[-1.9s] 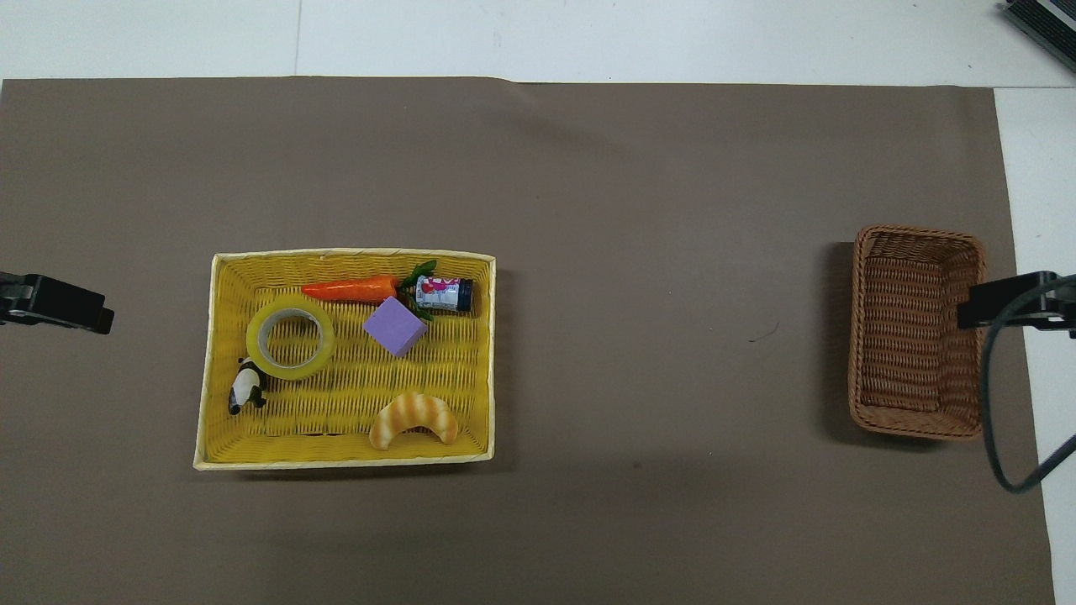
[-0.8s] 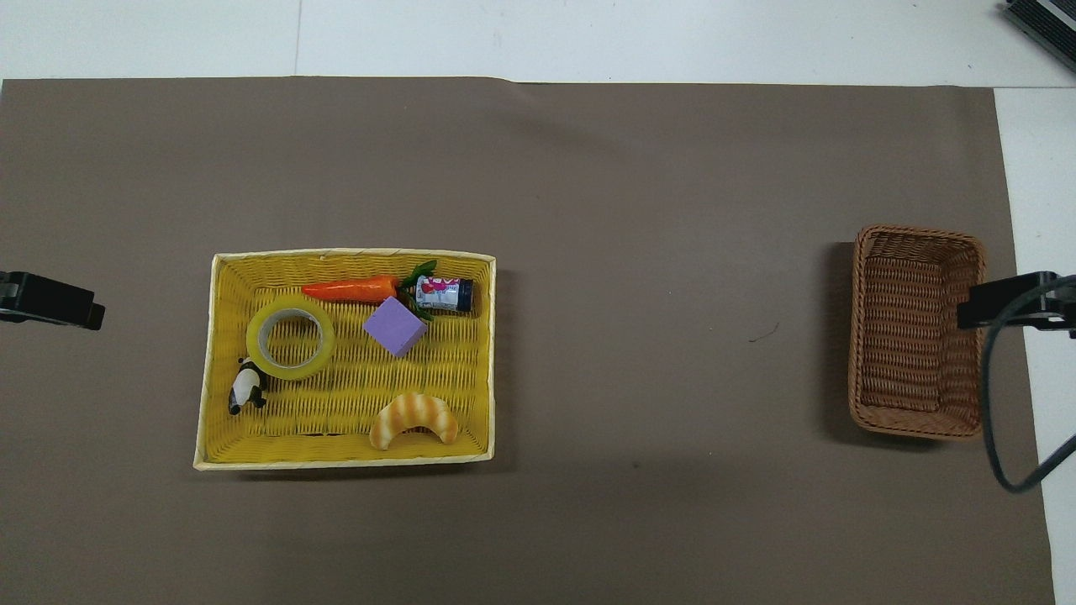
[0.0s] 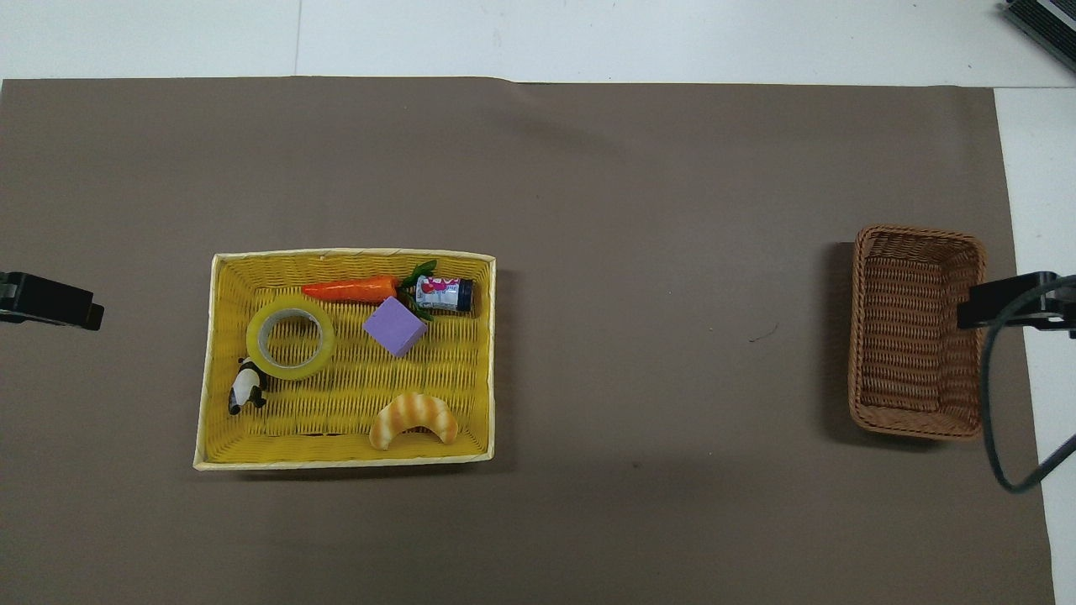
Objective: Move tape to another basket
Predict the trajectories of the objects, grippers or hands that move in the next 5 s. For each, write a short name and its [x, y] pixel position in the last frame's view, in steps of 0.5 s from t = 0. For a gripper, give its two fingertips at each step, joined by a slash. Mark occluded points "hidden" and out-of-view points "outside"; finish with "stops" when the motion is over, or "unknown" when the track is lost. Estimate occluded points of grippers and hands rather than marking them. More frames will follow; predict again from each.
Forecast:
yellow tape roll: [291, 338] [291, 338] [291, 338] [291, 338] [291, 338] [291, 338] [292, 337] [304, 334] [392, 345] [529, 374] [647, 393]
robot's left gripper: [86, 315]/outside [85, 315]/outside [122, 313]/[26, 303] [220, 321]/[140, 304] [263, 336]/[196, 317] [297, 328]/[240, 312] [278, 329]/[264, 326] [251, 323]/[236, 320] [352, 335]/[336, 333] [499, 375]/[482, 376] [617, 390]/[600, 393]
robot's right gripper: outside/[971, 317] outside/[971, 317] outside/[971, 317] outside/[967, 319] [1072, 323]/[962, 316] [1032, 317]/[929, 312] [1026, 318]/[924, 313] [998, 320]/[902, 314] [891, 323]/[820, 307] [807, 318]/[753, 290] [752, 316]/[702, 293]

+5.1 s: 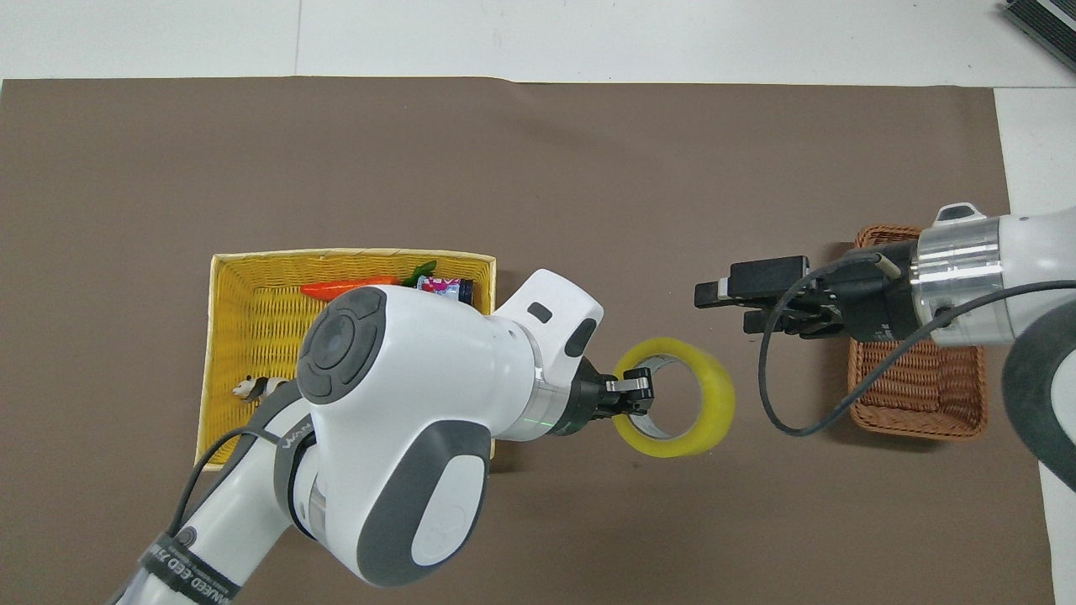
yellow tape roll: [672, 397] [716, 363] [729, 360] [756, 357] [803, 350] [901, 351] [934, 313] [939, 299] [926, 299] [916, 305] [908, 319]
robot's left gripper: [638, 399]/[620, 403] [681, 371]/[663, 377] [697, 365]/[679, 371] [717, 347]/[678, 362] [664, 296]/[594, 337] [472, 259]/[405, 290] [267, 265]/[195, 271] [171, 284]/[83, 279] [124, 298]/[29, 293] [123, 299]/[27, 294] [112, 298]/[14, 293]
robot's right gripper: [746, 320]/[698, 297] [755, 357]/[709, 344] [756, 365]/[723, 359] [742, 363]/[742, 363] [792, 349]/[792, 349] [893, 352]/[893, 352] [938, 316]/[938, 316] [963, 297]/[963, 297] [943, 299]/[943, 299] [940, 302]/[927, 311] [943, 311]/[886, 341]

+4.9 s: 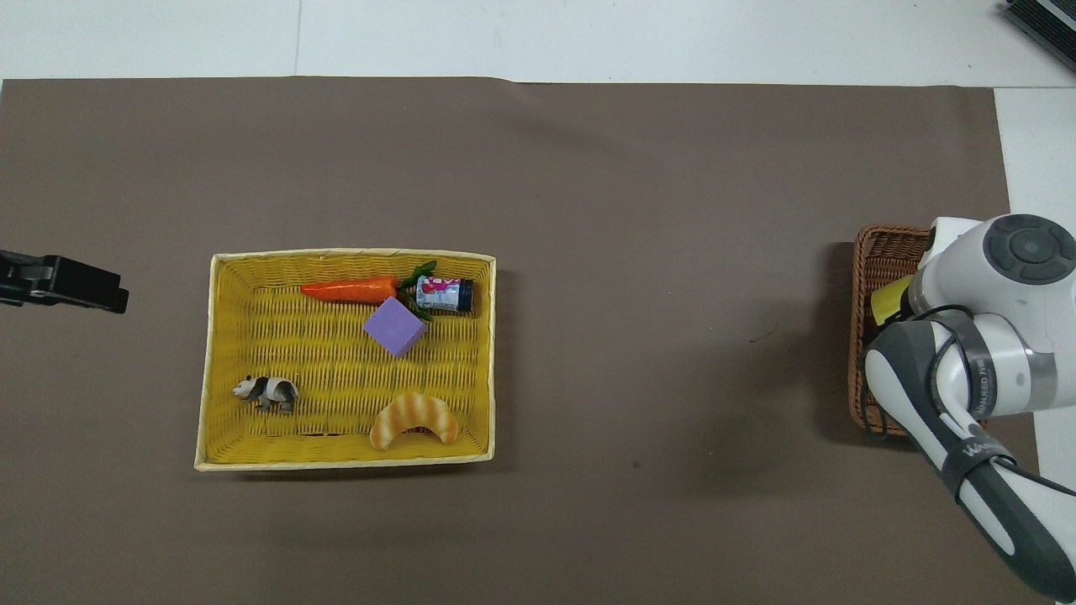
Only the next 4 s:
robot's right gripper: [946, 308]/[896, 336] [931, 317]/[868, 342] [950, 298]/[868, 306] [1052, 296]/[948, 297] outside/[986, 287] outside/[979, 292] [1073, 291]/[967, 287] [1071, 301]/[966, 298] [1069, 301]/[964, 298]

